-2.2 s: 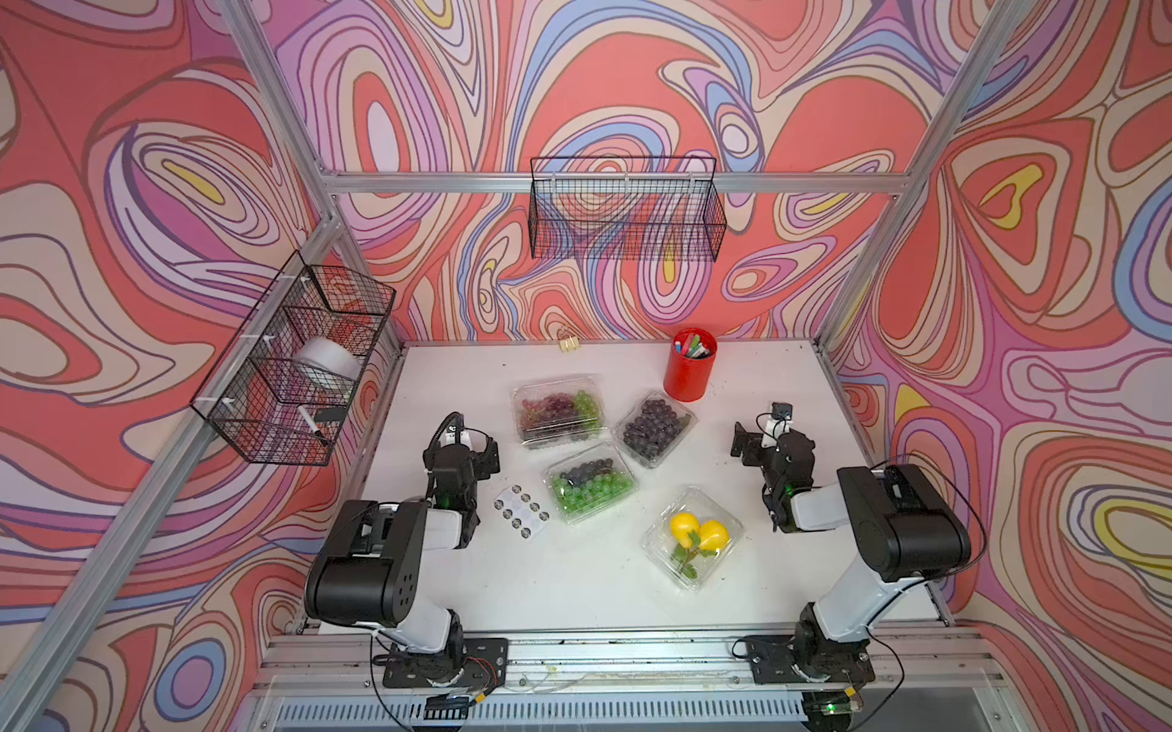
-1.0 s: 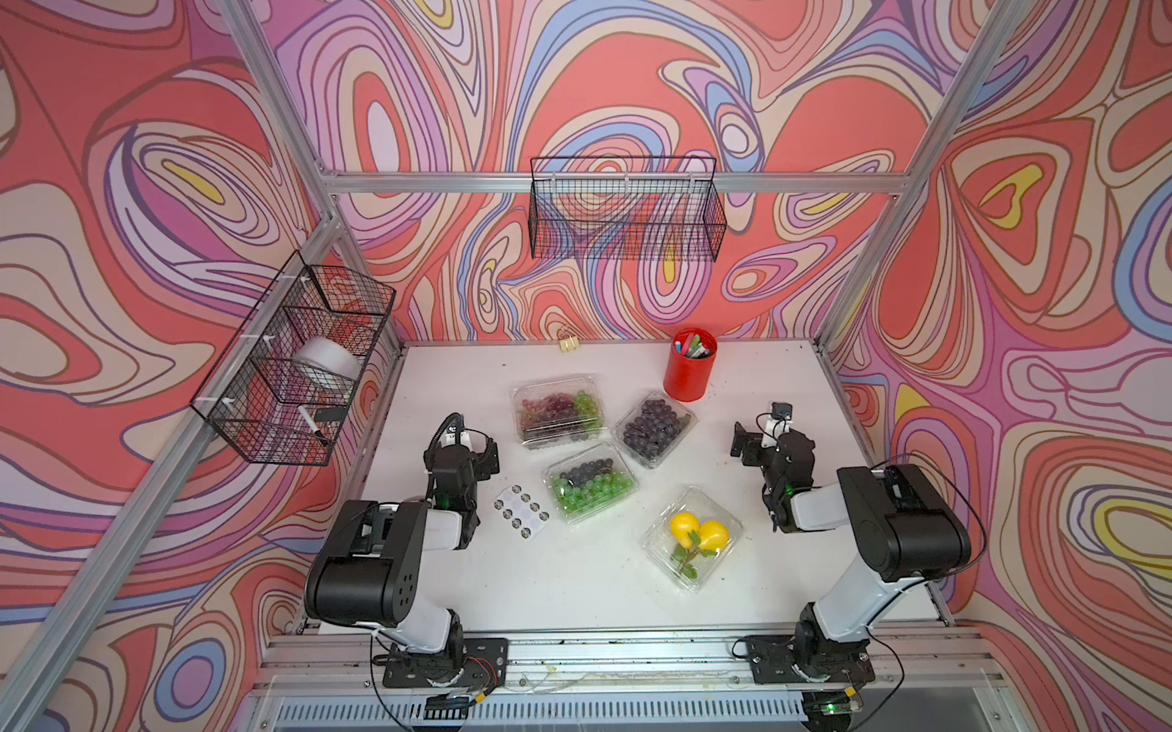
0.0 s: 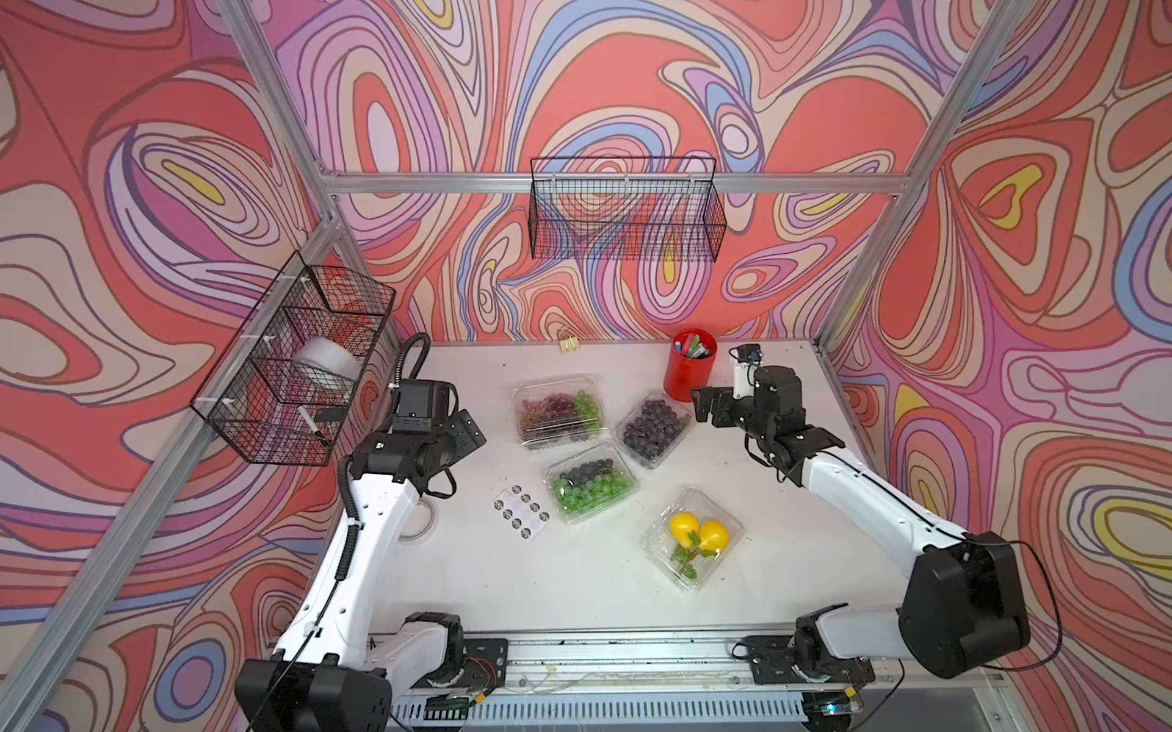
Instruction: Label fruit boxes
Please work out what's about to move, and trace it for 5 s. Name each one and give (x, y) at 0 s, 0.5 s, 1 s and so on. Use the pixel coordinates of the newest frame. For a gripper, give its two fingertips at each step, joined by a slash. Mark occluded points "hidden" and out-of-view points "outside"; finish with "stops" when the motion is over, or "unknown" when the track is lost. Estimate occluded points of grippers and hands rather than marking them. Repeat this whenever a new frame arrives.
white sticker sheet: (522, 511) (522, 511) (522, 511) (522, 511) (521, 513) (515, 517) (512, 511) (533, 480) (561, 456) (574, 453) (583, 454)
robot's left gripper: (431, 456)/(469, 431) (475, 521)/(513, 496) (497, 522)/(534, 500) (501, 523)/(536, 501) (506, 523)/(534, 505) (504, 523)/(520, 513) (501, 520)/(506, 517) (532, 469)/(534, 468) (569, 449)/(572, 451) (578, 452)/(581, 455) (578, 452)/(582, 455)
robot's right gripper: (694, 390)/(734, 389) (678, 392)/(717, 392) (670, 396)/(709, 396) (674, 399)/(713, 399) (675, 398)/(715, 398) (675, 399)/(715, 399) (675, 398)/(715, 398) (650, 412)/(682, 402) (618, 437)/(632, 421) (592, 433)/(595, 418) (583, 440)/(583, 431)

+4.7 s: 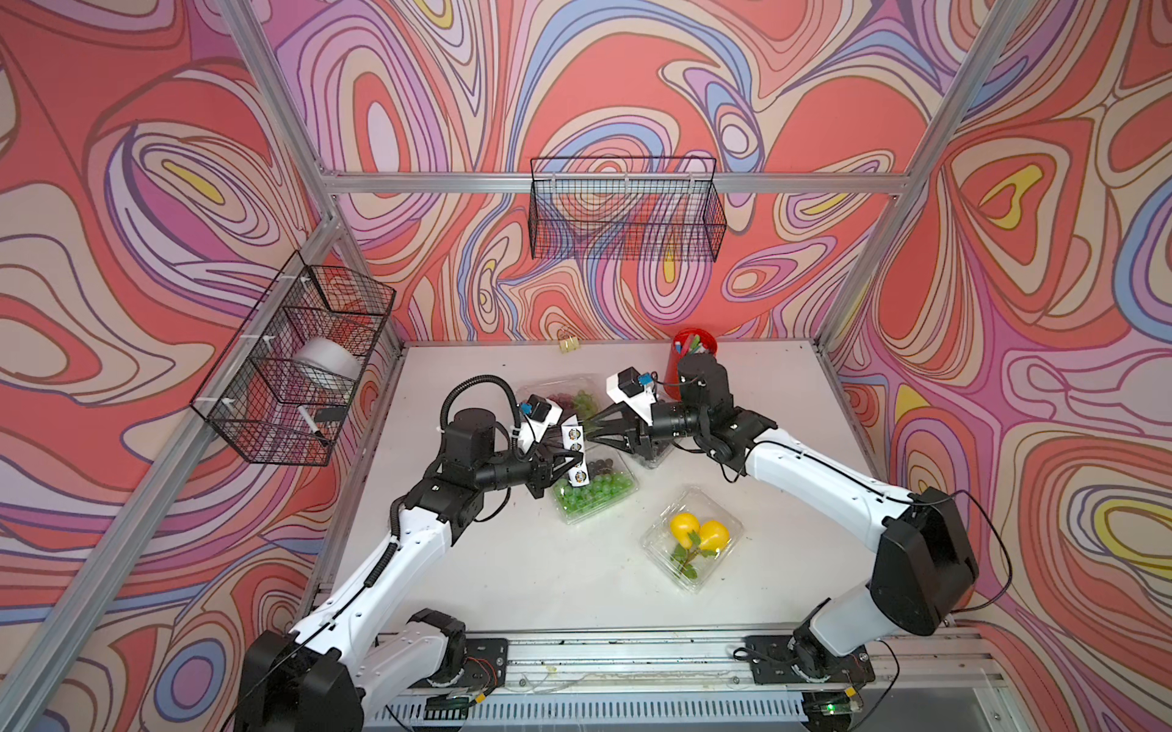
white sticker sheet: (575, 454) (588, 454) (601, 455) (613, 456) (619, 468) (619, 474) (615, 469) (615, 467) (615, 467) (622, 480) (621, 481)
robot's left gripper: (578, 452)/(581, 456) (578, 451)/(581, 455) (574, 445)/(588, 461) (576, 428)/(586, 462) (606, 453)/(607, 475) (607, 460)/(607, 468) (607, 463)/(607, 463) (610, 462)/(610, 462) (611, 457)/(611, 457) (618, 455)/(618, 455) (620, 453)/(620, 453)
robot's right gripper: (587, 436)/(587, 424) (581, 441)/(581, 433) (581, 438)/(581, 438) (620, 442)/(620, 442) (628, 456)/(628, 456) stops

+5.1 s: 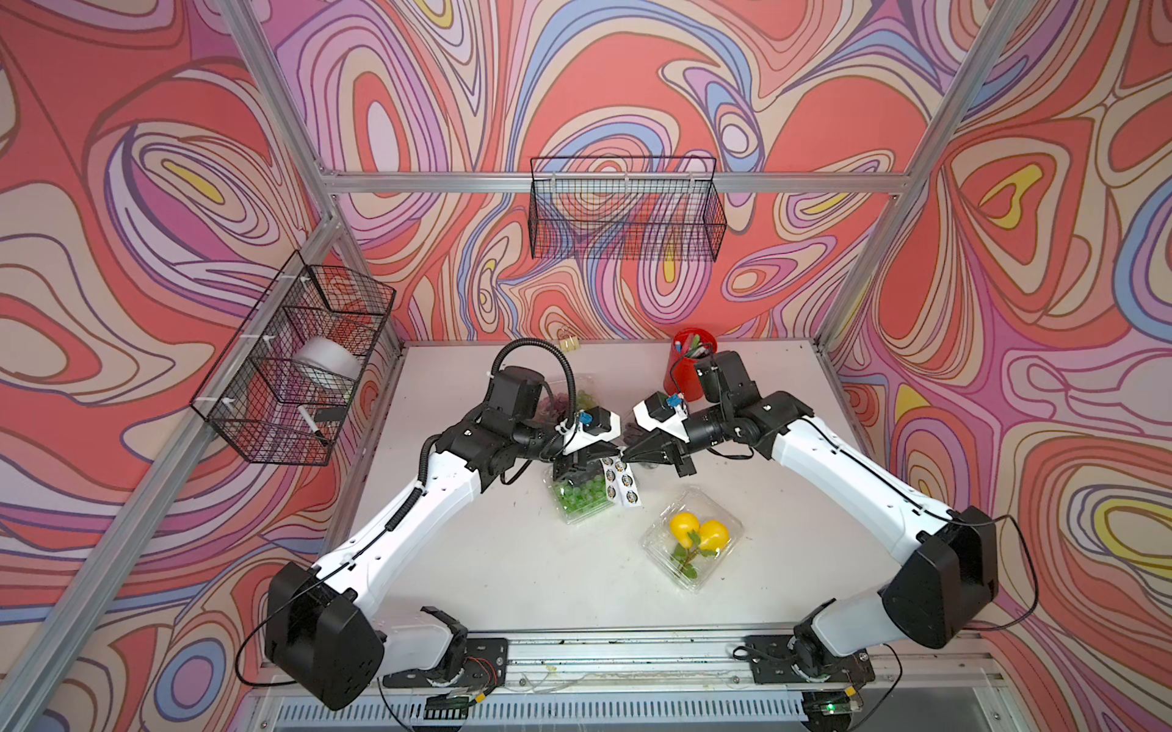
white sticker sheet: (621, 481) (624, 468) (626, 465) (628, 466) (631, 460) (634, 455) stops
robot's right gripper: (623, 458)/(623, 458) (636, 454)/(636, 454) (636, 448)/(636, 448) (634, 449)/(634, 449) (636, 444)/(636, 435) (648, 438)/(653, 422) (636, 443)/(641, 426) (640, 443)/(644, 426) (644, 443)/(648, 425) (637, 442)/(640, 426) (646, 444)/(649, 427)

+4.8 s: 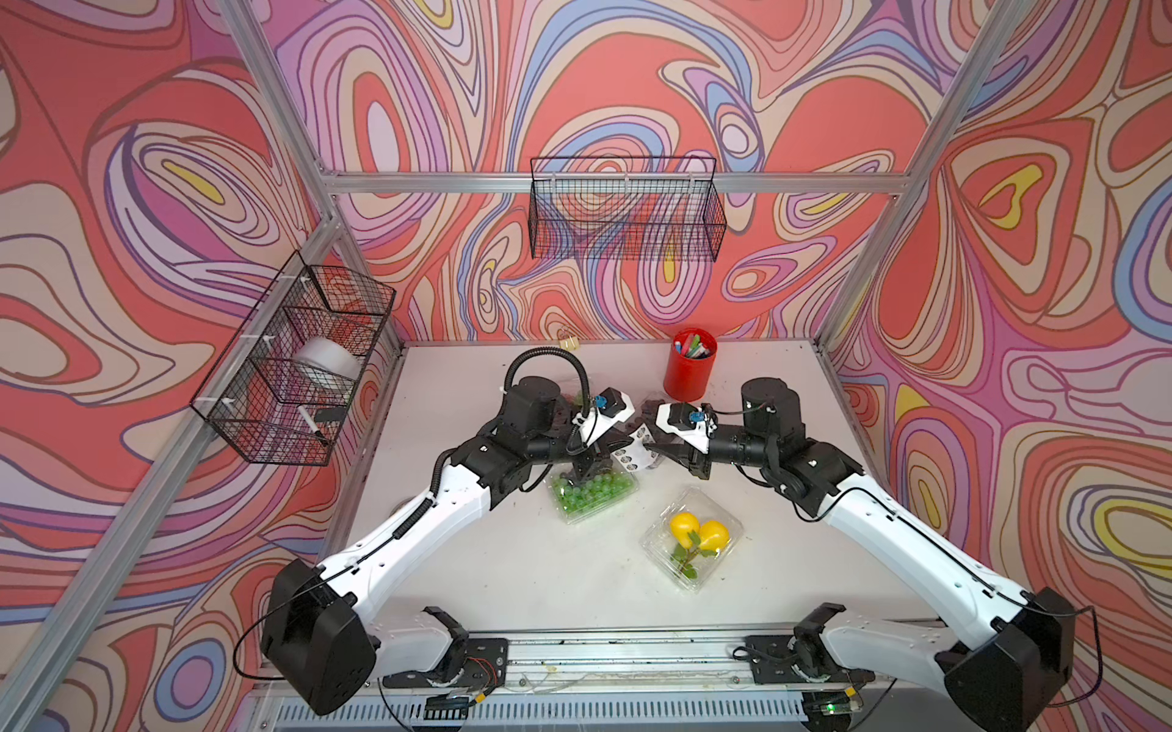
robot's left gripper: (631, 440)/(631, 440) (631, 438)/(631, 438) (634, 440)/(634, 440) (635, 443)/(635, 443) (635, 450)/(635, 450) (634, 453)/(634, 453) (632, 459)/(632, 459) stops
robot's right gripper: (645, 445)/(648, 428) (644, 445)/(647, 428) (639, 443)/(642, 426) (635, 447)/(637, 432) (636, 452)/(637, 443) (636, 455)/(637, 449) (638, 458)/(638, 448) (640, 450)/(640, 450) (646, 453)/(647, 441) (642, 464)/(641, 452) (647, 460)/(646, 458)

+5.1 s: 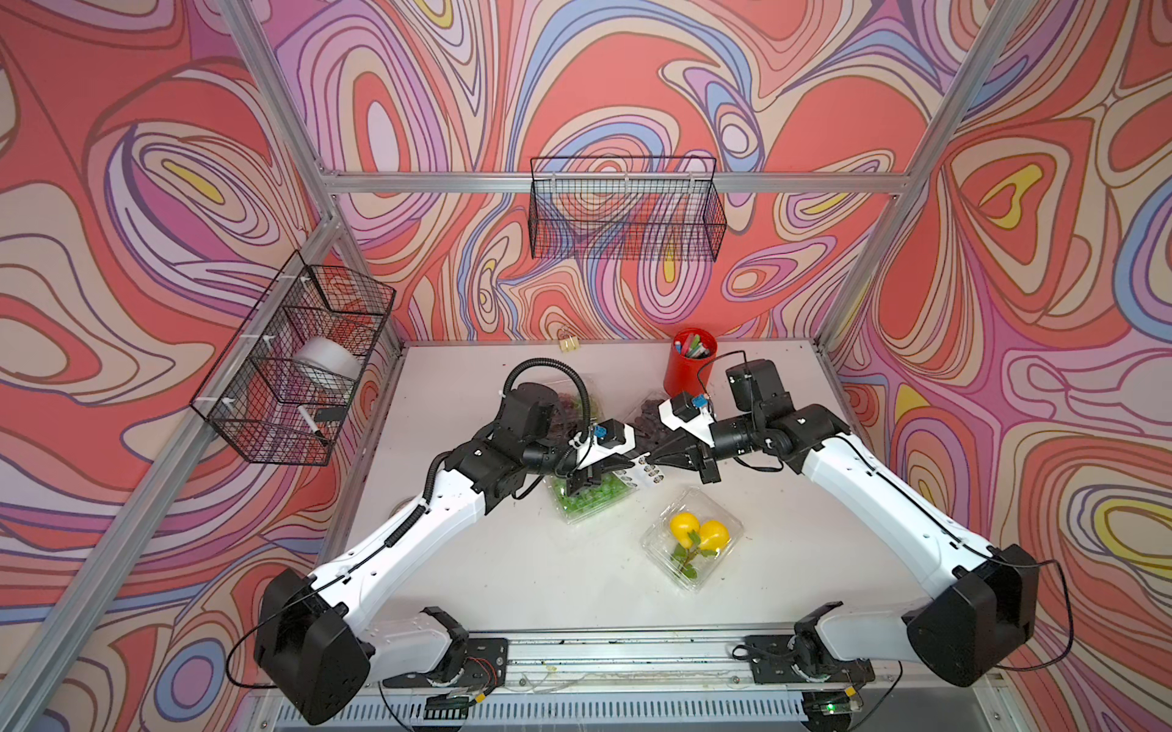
white sticker sheet: (643, 472) (641, 475) (644, 476) (643, 477) (644, 476) (643, 464) (641, 448) stops
robot's left gripper: (632, 464)/(632, 464) (633, 464)/(633, 467) (635, 465)/(635, 465) (637, 467)/(637, 467) (637, 464)/(637, 464) (637, 456)/(637, 456) (633, 432)/(633, 432) stops
robot's right gripper: (647, 460)/(647, 460) (648, 460)/(648, 460) (648, 466)/(648, 466) (645, 461)/(645, 461) (646, 464)/(646, 464) (649, 458)/(648, 449) (665, 436)/(669, 423) (644, 434)/(649, 418) (638, 431)/(642, 417) (642, 417)/(647, 404) (654, 426)/(659, 411)

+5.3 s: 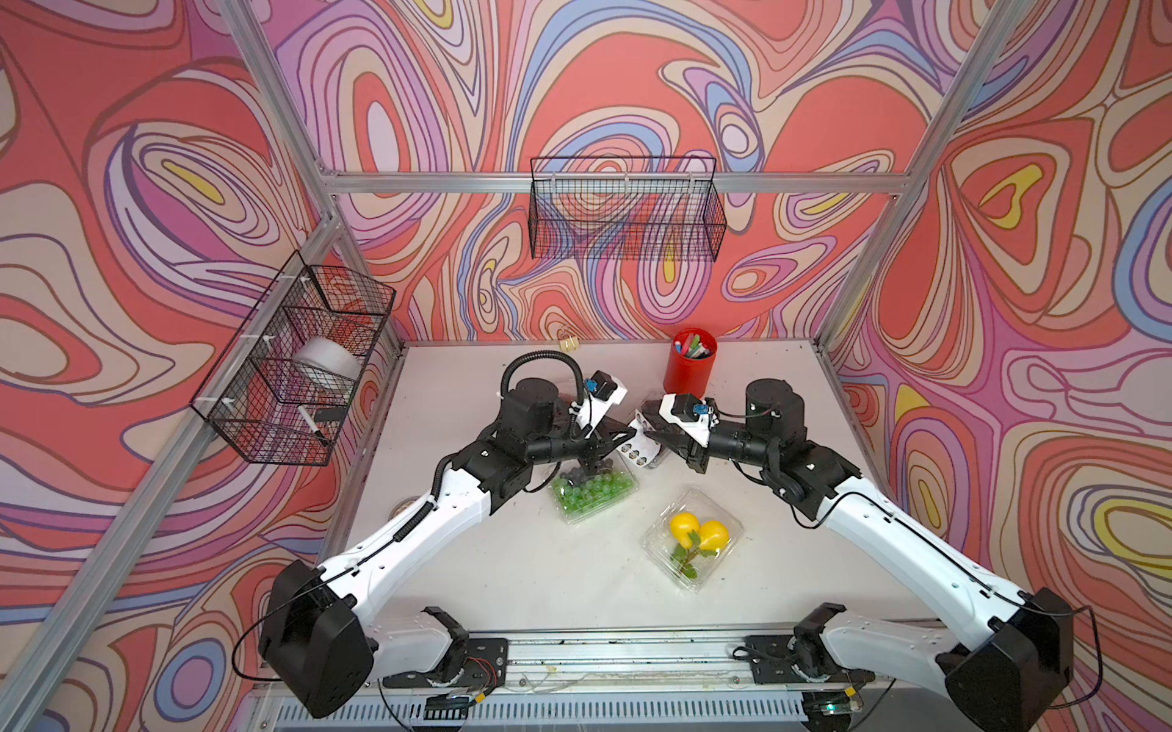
white sticker sheet: (639, 441) (639, 443) (641, 447) (640, 445) (635, 436) (634, 432) (632, 434) (621, 441) (589, 429) (570, 420) (566, 419)
robot's left gripper: (635, 432)/(635, 432) (635, 432)/(635, 432) (635, 432)/(635, 432) (634, 431)/(634, 431) (633, 430)/(633, 430) (633, 429)/(633, 429) (632, 428)/(632, 428) (622, 427)/(622, 427) (582, 408)/(582, 408) (563, 400)/(563, 400) (561, 402)/(561, 402)
robot's right gripper: (645, 432)/(649, 418) (639, 425)/(643, 414) (640, 421)/(640, 421) (643, 418)/(643, 418) (650, 413)/(650, 413) (654, 414)/(654, 414) (658, 420)/(658, 420) (673, 430)/(673, 430) (654, 418)/(654, 418) (643, 423)/(643, 423) (639, 427)/(639, 427)

